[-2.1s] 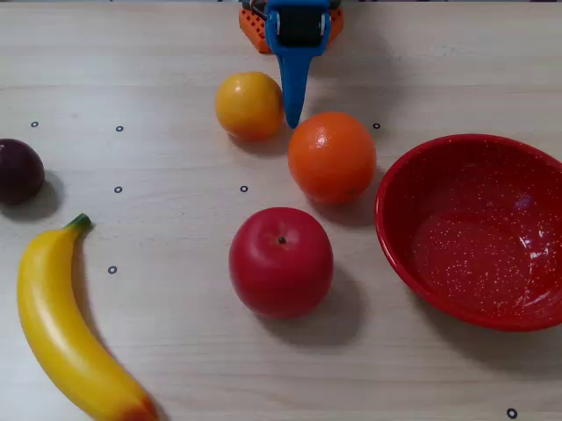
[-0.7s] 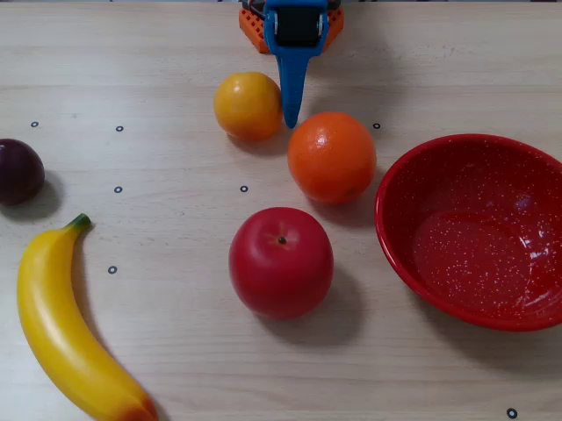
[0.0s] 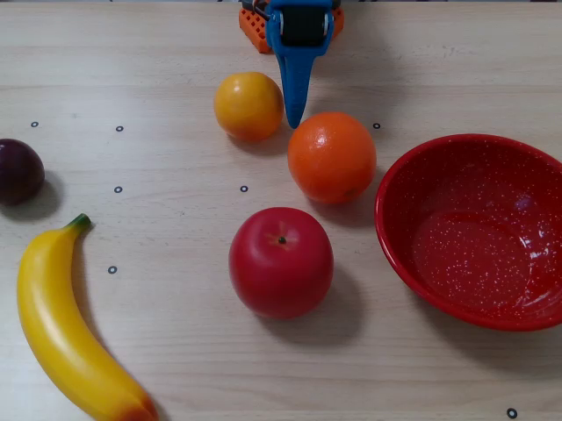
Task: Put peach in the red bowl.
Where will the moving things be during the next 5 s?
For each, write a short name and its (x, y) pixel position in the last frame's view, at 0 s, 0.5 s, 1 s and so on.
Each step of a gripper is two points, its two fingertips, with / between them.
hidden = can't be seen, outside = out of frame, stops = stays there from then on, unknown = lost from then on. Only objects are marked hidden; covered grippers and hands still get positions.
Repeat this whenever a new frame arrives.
blue robot gripper: (293, 124)/(294, 126) (292, 115)/(294, 117) (291, 96)/(293, 98) (278, 75)/(280, 76) (246, 50)/(246, 52) (223, 32)/(222, 33) (226, 38)/(227, 44) (231, 41)/(243, 59) (229, 36)/(258, 66) (225, 38)/(271, 73) (216, 51)/(275, 81)

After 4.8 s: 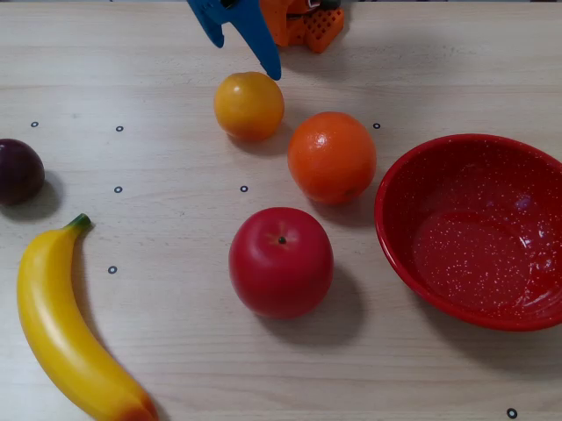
yellow peach: (249, 106) (249, 106) (249, 106) (249, 106) (249, 106) (249, 106) (249, 106) (247, 105) (247, 105) (245, 94) (244, 82)
blue robot gripper: (220, 46)/(277, 78) (211, 59)/(273, 86) (205, 72)/(273, 94) (208, 83)/(282, 102) (211, 95)/(287, 111) (212, 103)/(286, 119) (210, 107)/(285, 123) (214, 109)/(285, 125) (214, 109)/(285, 125) (212, 95)/(283, 117) (208, 81)/(282, 110)

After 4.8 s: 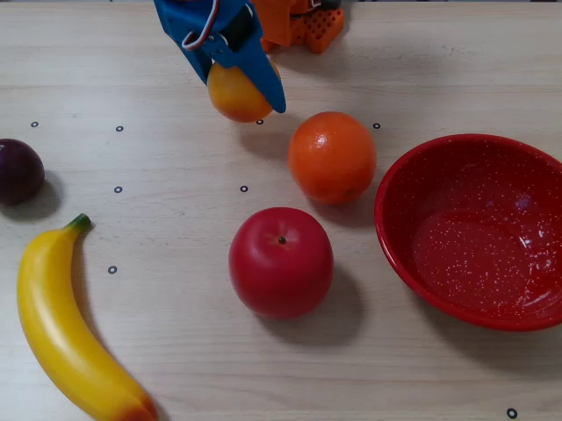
yellow peach: (244, 86) (244, 77) (253, 72) (305, 83) (426, 124) (470, 169) (502, 208) (489, 227) (488, 238) (494, 238) (491, 242)
blue robot gripper: (210, 86)/(282, 111) (206, 72)/(282, 107) (213, 63)/(293, 106) (260, 74)/(350, 118) (374, 135)/(487, 153) (418, 178)/(529, 195) (452, 216)/(559, 234) (441, 232)/(546, 253) (440, 242)/(546, 263) (443, 238)/(558, 257) (446, 227)/(559, 239)

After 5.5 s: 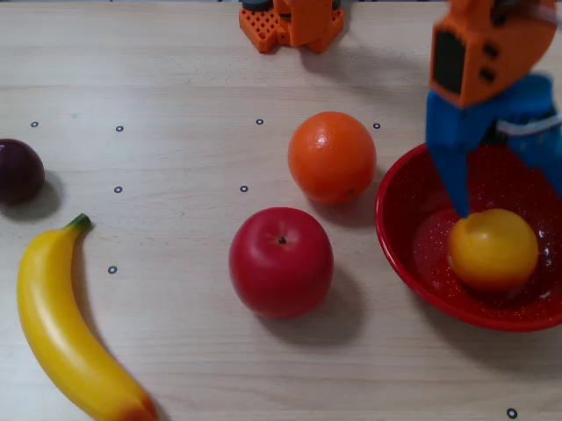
blue robot gripper: (465, 216)/(560, 212) (429, 199)/(476, 206) (424, 136)/(436, 134) (343, 85)/(351, 83) (295, 48)/(300, 47) (282, 39)/(286, 39) (281, 61)/(284, 62) (282, 95)/(284, 96) (287, 121)/(289, 123) (294, 124)/(294, 126) (296, 124)/(297, 126)

